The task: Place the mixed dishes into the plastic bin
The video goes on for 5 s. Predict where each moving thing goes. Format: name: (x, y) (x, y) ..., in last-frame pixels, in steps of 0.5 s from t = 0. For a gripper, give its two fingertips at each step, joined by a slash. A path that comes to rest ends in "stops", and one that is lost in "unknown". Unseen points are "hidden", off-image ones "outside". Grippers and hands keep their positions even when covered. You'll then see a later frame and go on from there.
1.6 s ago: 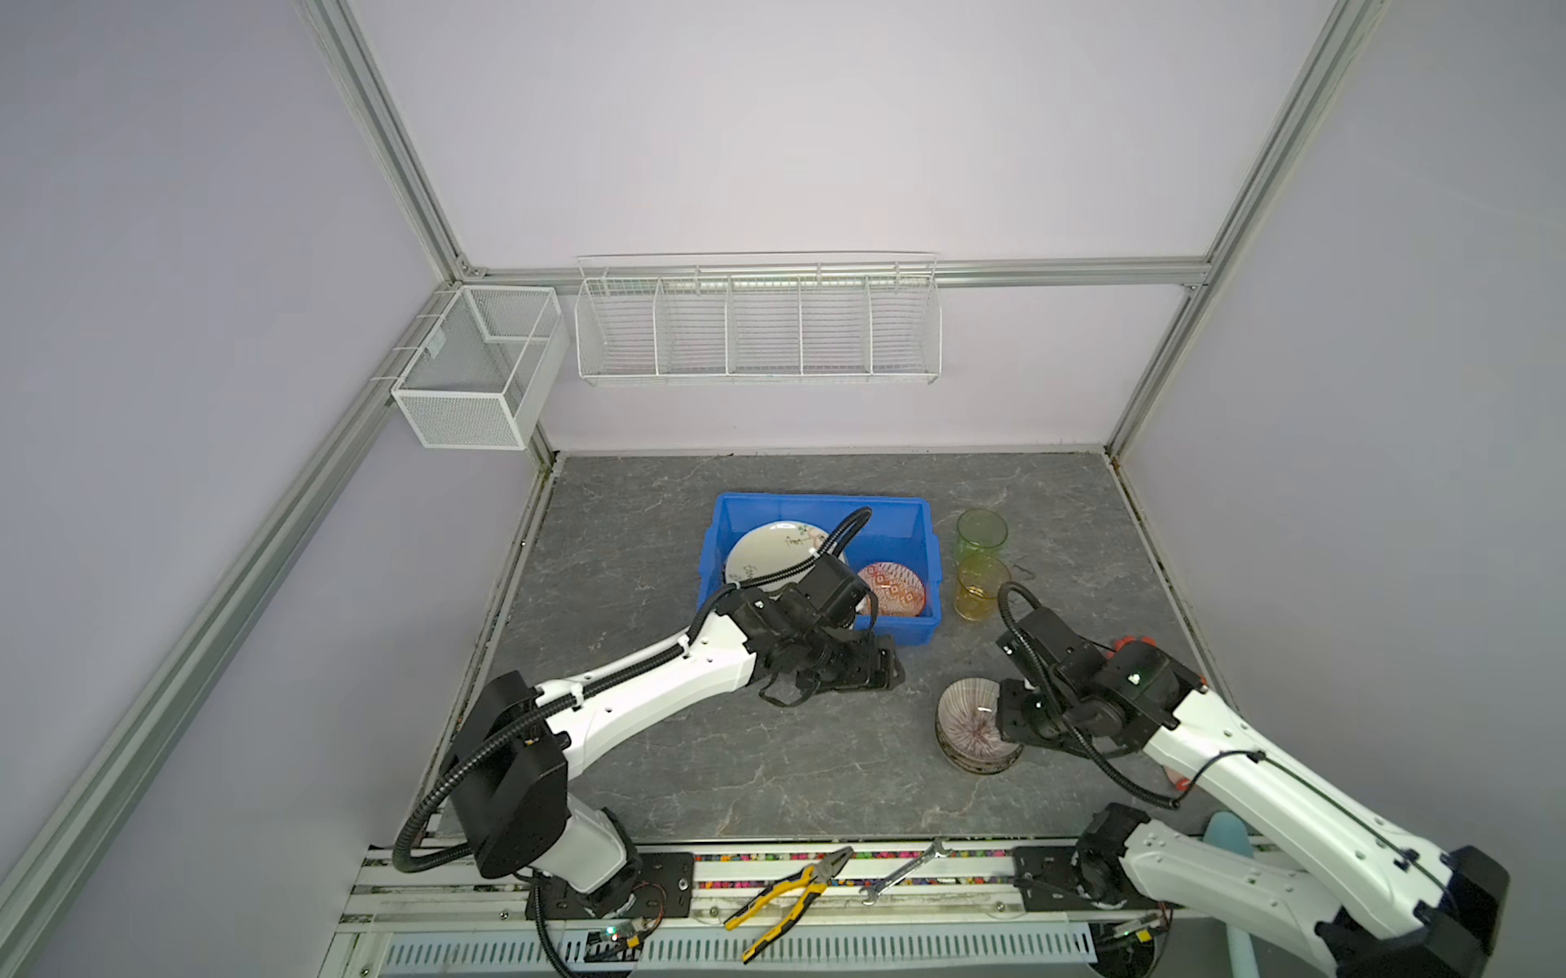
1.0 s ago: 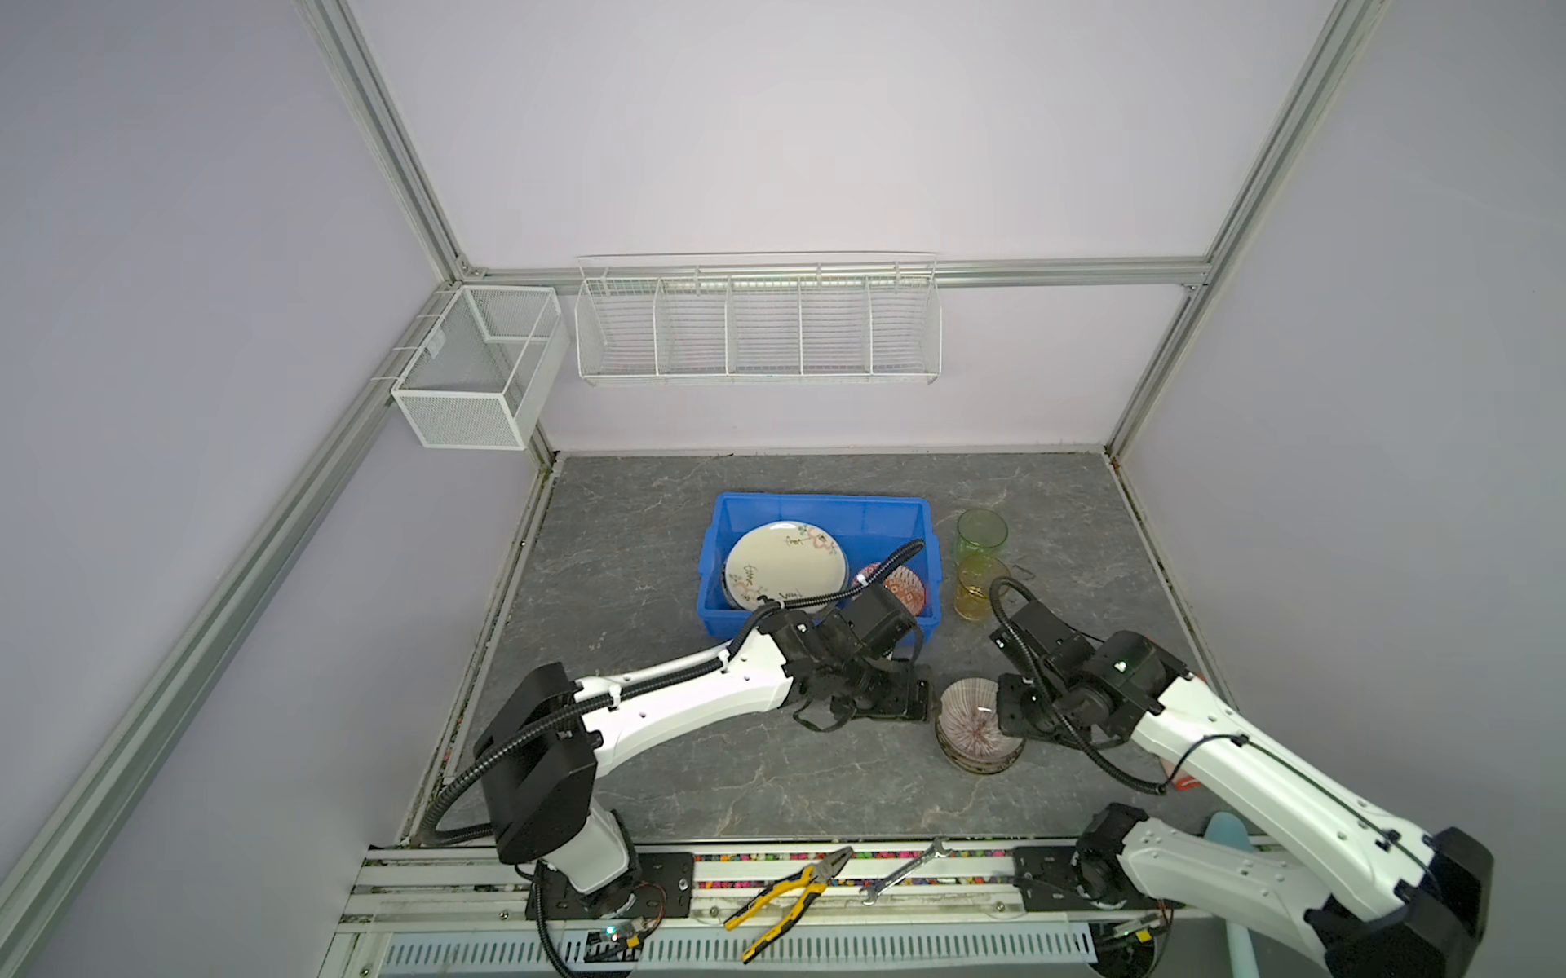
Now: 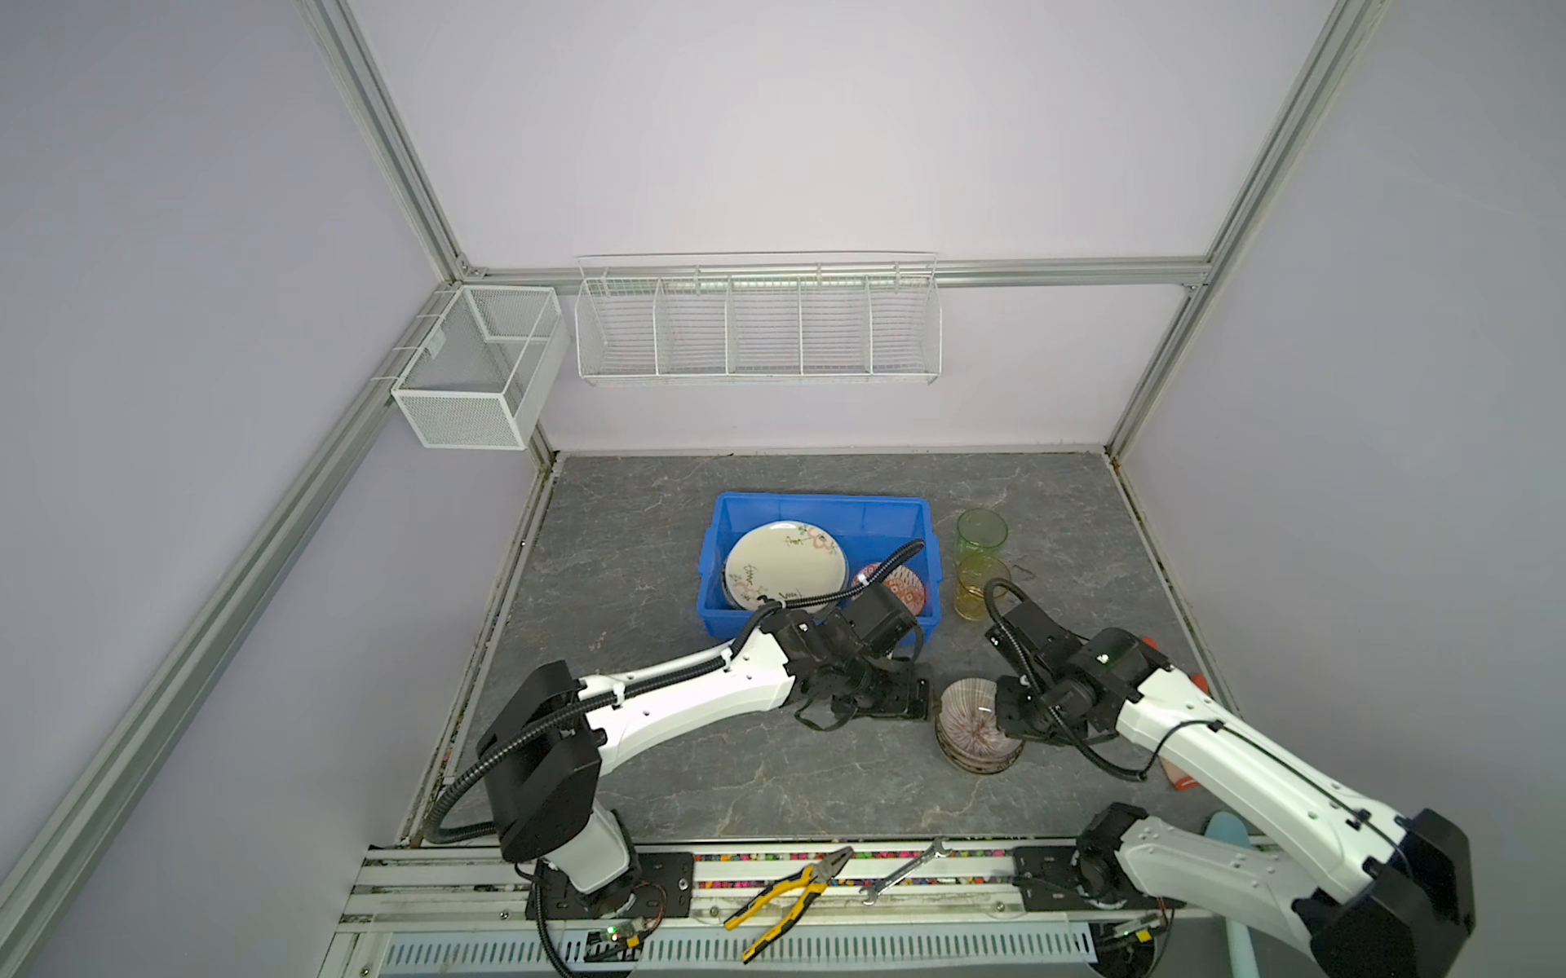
pink striped bowl: (979, 719) (977, 717) (976, 716) (974, 714) (973, 712) (971, 709) (971, 709) (971, 709) (973, 703) (965, 680) (935, 638)
robot's left gripper: (882, 708)/(938, 709) (882, 708)/(938, 709) (882, 708)/(938, 709) (882, 710)/(938, 710) (886, 714)/(942, 715) (903, 706)/(954, 706) (923, 702)/(947, 702) (933, 708)/(936, 708) (934, 704)/(937, 704) (938, 675)/(940, 675) (895, 627)/(898, 627)
robot's right gripper: (1005, 714)/(1023, 718) (1012, 715)/(1021, 716) (1014, 709)/(1018, 709) (1014, 707)/(1016, 707) (1014, 707)/(1016, 707) (1010, 703)/(1011, 703) (1011, 702)/(1012, 702) (1011, 702)/(1012, 702) (998, 687)/(1029, 693) (1005, 679)/(1060, 691) (1028, 701)/(1079, 719)

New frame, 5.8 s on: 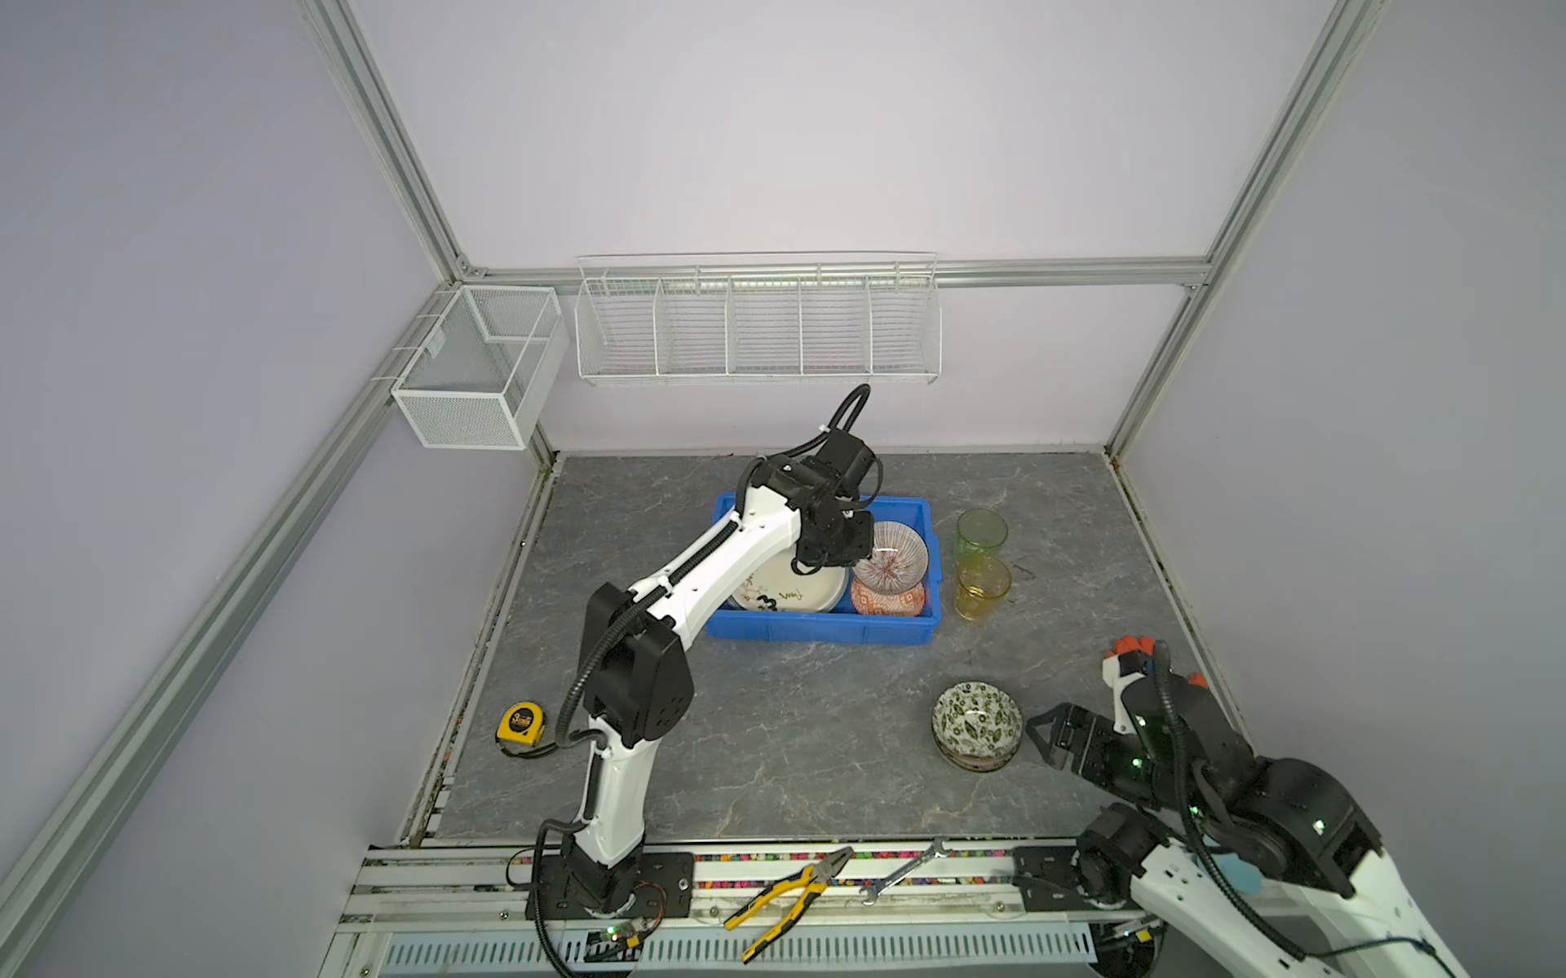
pink striped bowl: (888, 557) (888, 567) (891, 579) stops
robot's left gripper: (856, 559)/(859, 559) (858, 566)/(861, 566) (862, 577)/(864, 577) (861, 580)/(868, 580) (857, 581)/(880, 581) (848, 573)/(892, 571) (813, 586)/(874, 583) (766, 632)/(831, 626) (728, 659)/(794, 647) (708, 667)/(775, 653) (705, 670)/(772, 655)
robot's right gripper: (1029, 720)/(1079, 743) (1031, 718)/(1080, 744) (1038, 723)/(1087, 751) (1038, 723)/(1088, 752) (1038, 723)/(1088, 752) (1027, 722)/(1078, 749) (1015, 716)/(1071, 744) (988, 719)/(1048, 741) (988, 722)/(1025, 734) stops

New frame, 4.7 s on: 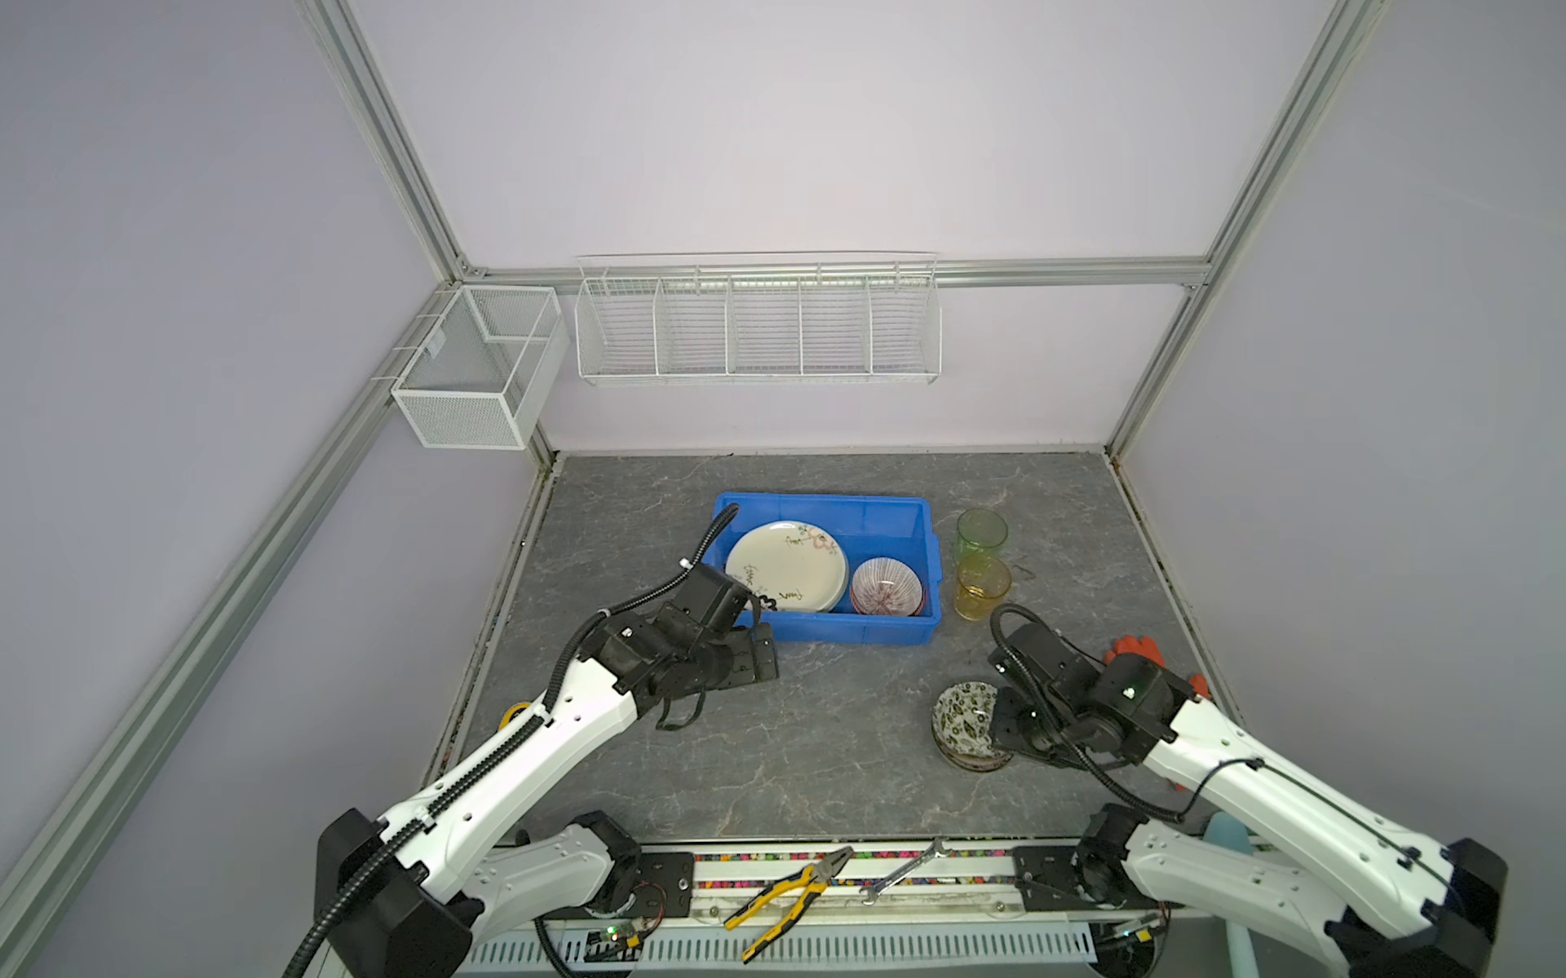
black and white leaf-patterned bowl: (976, 724) (973, 721) (969, 719) (964, 718) (958, 716) (948, 706) (938, 698) (930, 692) (925, 687) (923, 676) (904, 627)
robot's left gripper: (706, 670)/(773, 655) (706, 670)/(773, 656) (708, 673)/(775, 658) (714, 674)/(780, 661) (723, 673)/(790, 662) (750, 673)/(814, 665) (809, 677)/(876, 681) (854, 683)/(903, 692) (885, 686)/(896, 689) (887, 686)/(891, 687) (865, 618)/(869, 619)
robot's right gripper: (989, 723)/(1018, 733) (990, 731)/(1017, 739) (994, 731)/(1009, 735) (996, 726)/(1004, 728) (996, 720)/(998, 721) (992, 708)/(994, 709) (972, 700)/(974, 701) (963, 696)/(965, 696) (963, 690)/(965, 691) (955, 683)/(983, 691) (987, 686)/(1042, 705)

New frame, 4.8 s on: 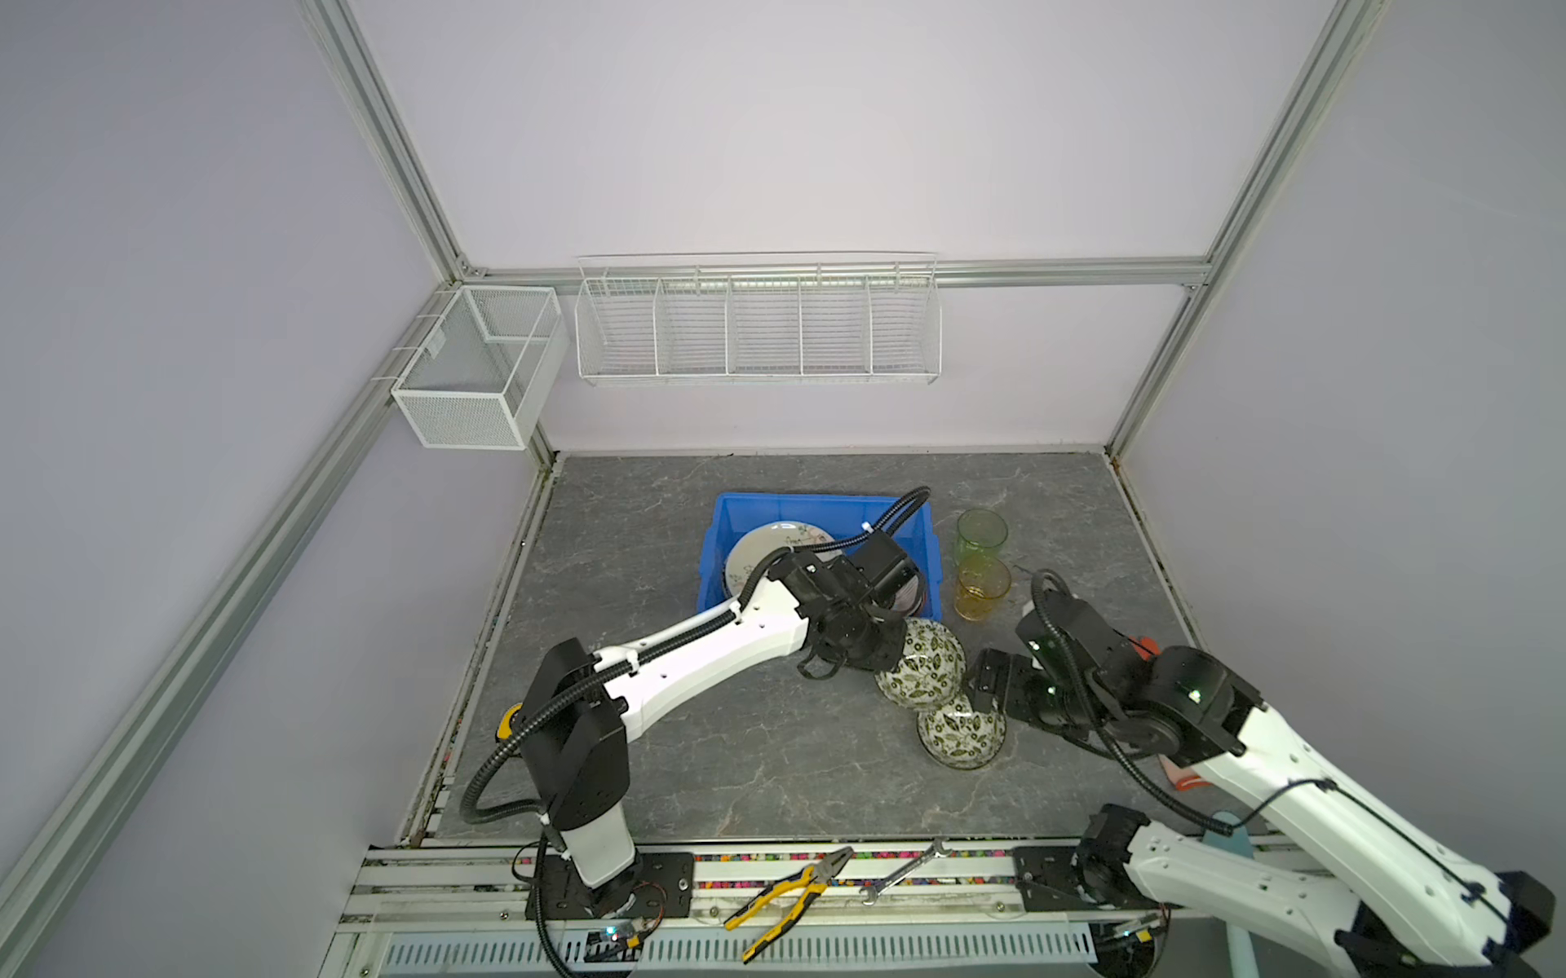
black and white leaf-patterned bowl: (920, 663) (886, 587) stops
robot's left gripper: (882, 659)/(886, 660) (849, 588)/(853, 589) (862, 571)/(865, 571) (862, 579)/(866, 579) (858, 579)/(870, 580) (855, 582)/(887, 585) (857, 578)/(897, 581) (851, 580)/(897, 584) (857, 562)/(905, 565) (855, 583)/(902, 586) (857, 589)/(903, 591)
robot's right gripper: (963, 678)/(1023, 697) (1001, 698)/(1055, 719) (1007, 703)/(1061, 726) (1015, 710)/(1070, 735) stops

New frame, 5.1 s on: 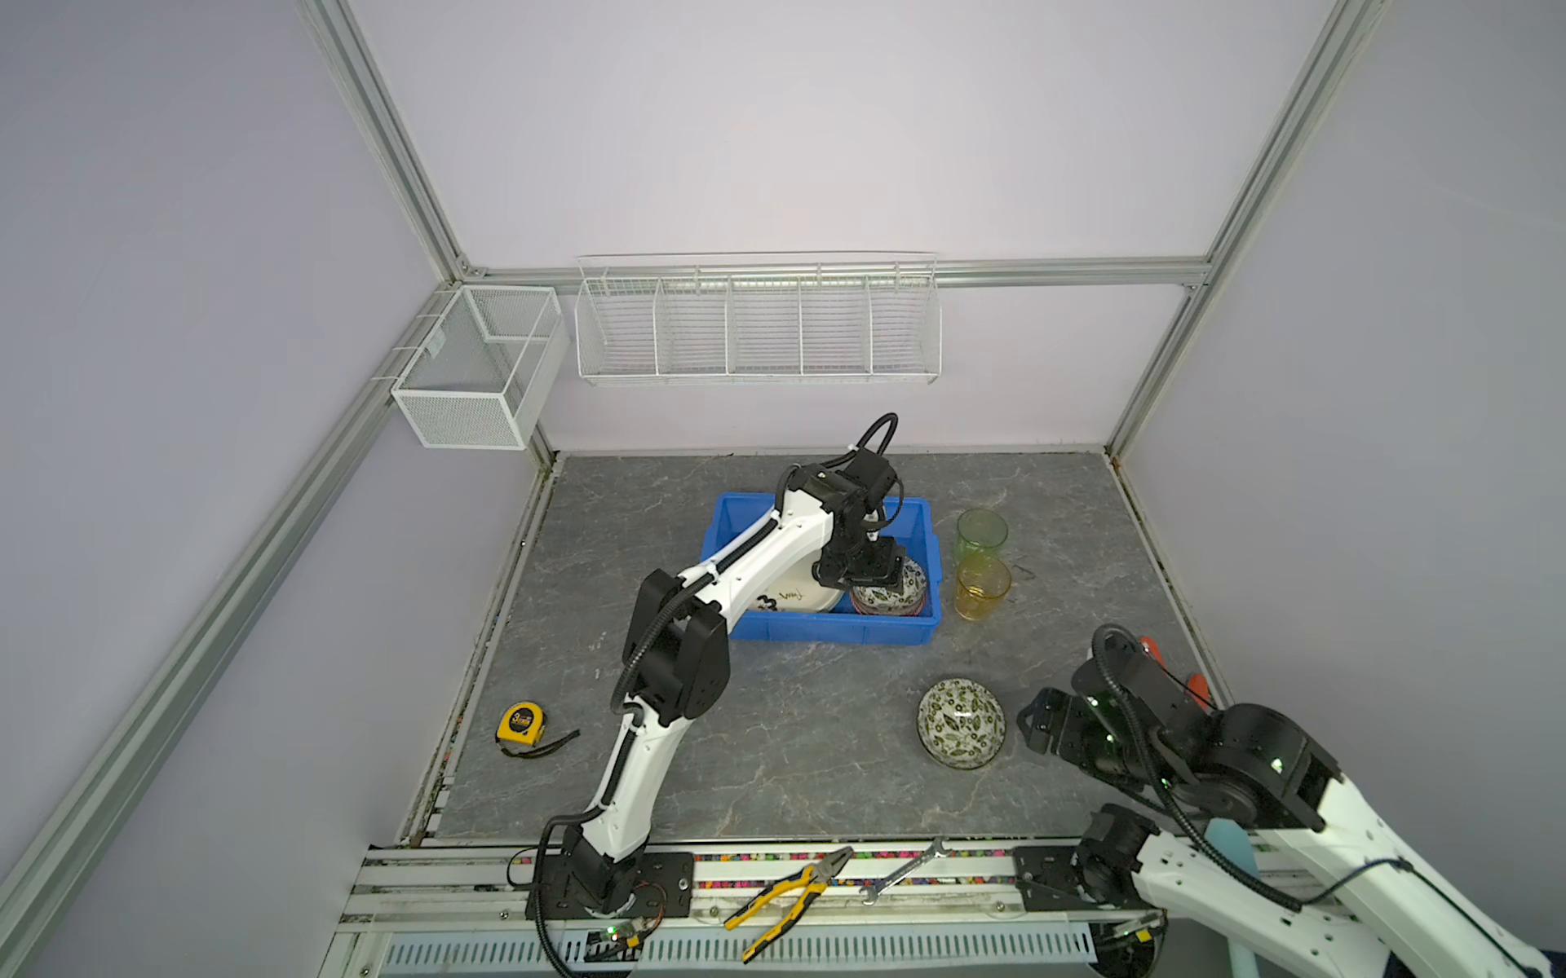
black and white leaf-patterned bowl: (962, 721) (962, 721) (962, 721) (962, 721) (959, 721) (957, 721) (947, 719) (935, 709) (933, 699) stops
robot's left gripper: (857, 588)/(903, 591) (833, 580)/(892, 585) (780, 598)/(843, 600) (725, 620)/(793, 616) (696, 636)/(765, 629) (692, 640)/(762, 632) (685, 655)/(755, 645) (689, 679)/(758, 666) (732, 686)/(799, 677) (800, 672)/(867, 672) (855, 672)/(905, 680)
robot's right gripper: (1018, 713)/(1074, 739) (979, 709)/(1041, 730) (967, 713)/(1019, 728) (966, 718)/(1002, 726) (975, 722)/(1000, 726) (982, 723)/(996, 724) (982, 716)/(986, 716) (971, 707)/(974, 707) stops

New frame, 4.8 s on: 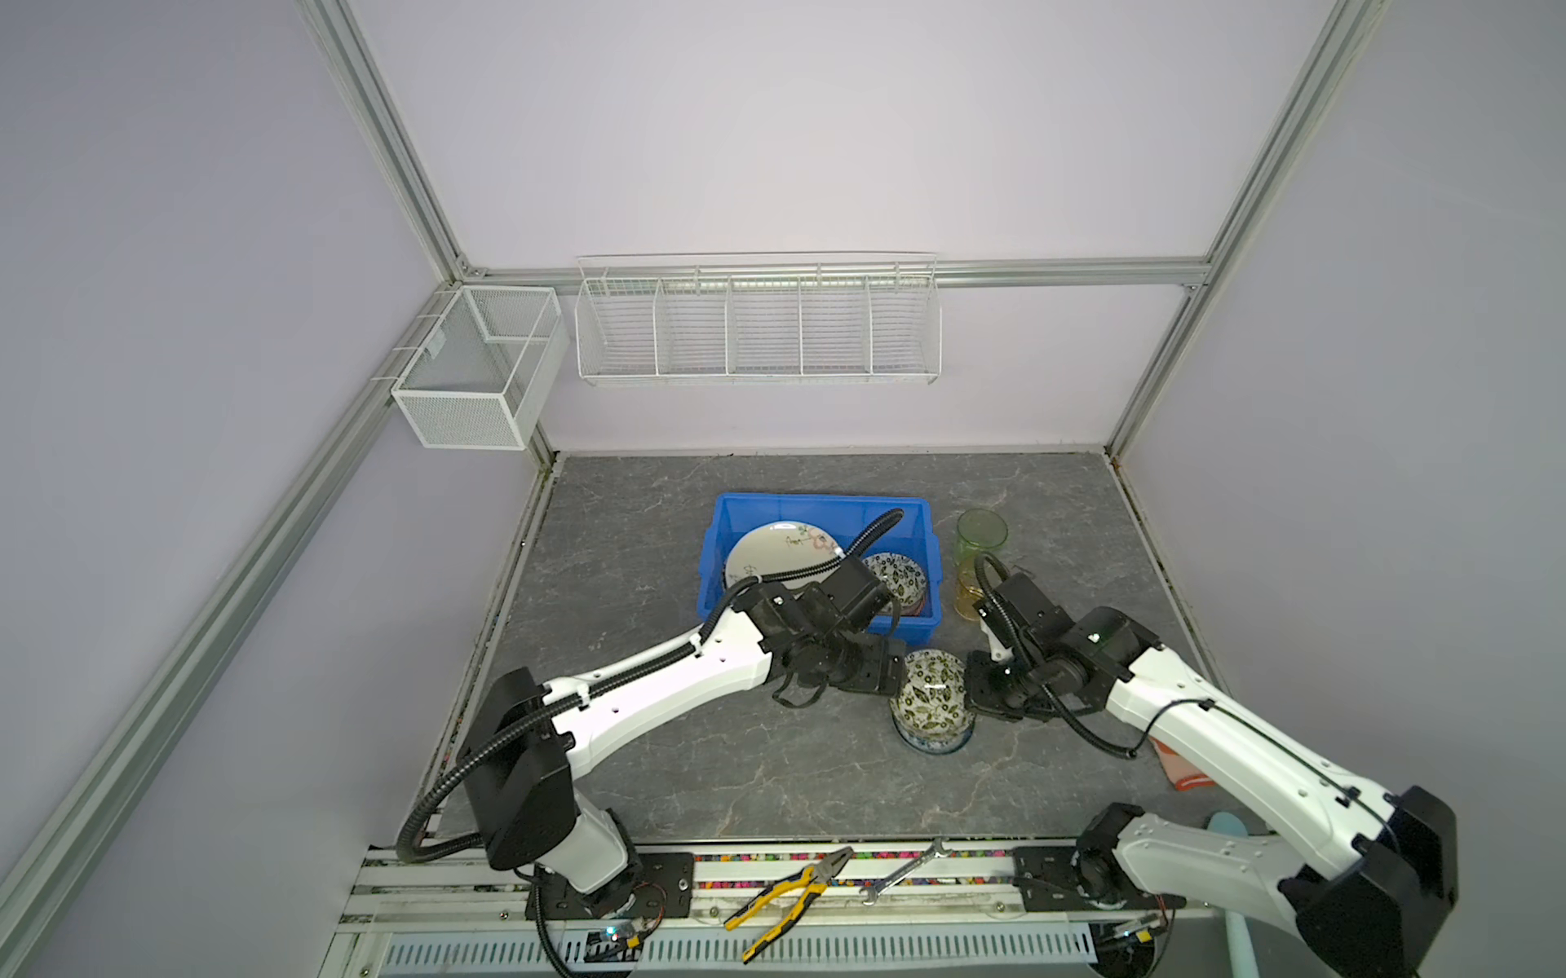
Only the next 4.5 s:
black and white leaf-patterned bowl: (932, 692) (932, 692) (931, 689) (929, 687) (923, 679) (911, 636) (900, 594) (894, 578) stops
robot's left gripper: (841, 673)/(903, 680) (864, 679)/(900, 685) (888, 677)/(902, 680) (891, 681)/(895, 682) (888, 684)/(891, 685) (888, 643)/(892, 643) (864, 586)/(868, 586) stops
robot's right gripper: (968, 696)/(970, 697) (966, 696)/(969, 696) (964, 690)/(965, 691) (964, 691)/(966, 691) (947, 675)/(977, 685) (966, 677)/(1015, 695) (987, 709)/(1036, 730) (1001, 724)/(1049, 749) (1012, 732)/(1060, 758) (1014, 733)/(1062, 760)

